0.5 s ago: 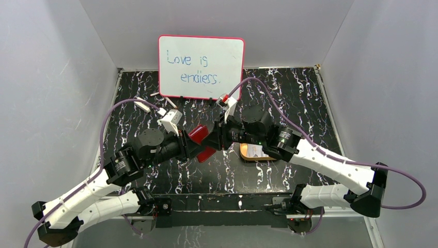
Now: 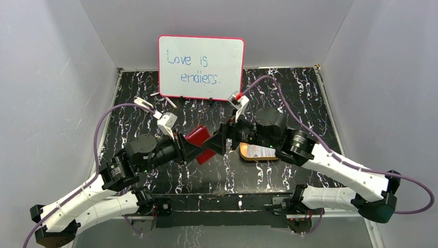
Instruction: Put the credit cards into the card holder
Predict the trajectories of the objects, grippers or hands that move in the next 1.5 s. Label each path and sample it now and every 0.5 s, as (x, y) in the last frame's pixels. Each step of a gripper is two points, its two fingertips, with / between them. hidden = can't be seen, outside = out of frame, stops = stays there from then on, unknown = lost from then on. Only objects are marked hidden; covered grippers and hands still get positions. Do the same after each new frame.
red card holder: (201, 145) (211, 161) (212, 165) (213, 168)
robot's left gripper: (203, 148)/(205, 149) (211, 164)/(213, 165) (212, 170)/(215, 170) (191, 157)/(209, 154)
robot's right gripper: (202, 143)/(212, 133) (218, 144)/(231, 136) (223, 150)/(237, 143) (229, 146)/(244, 140)

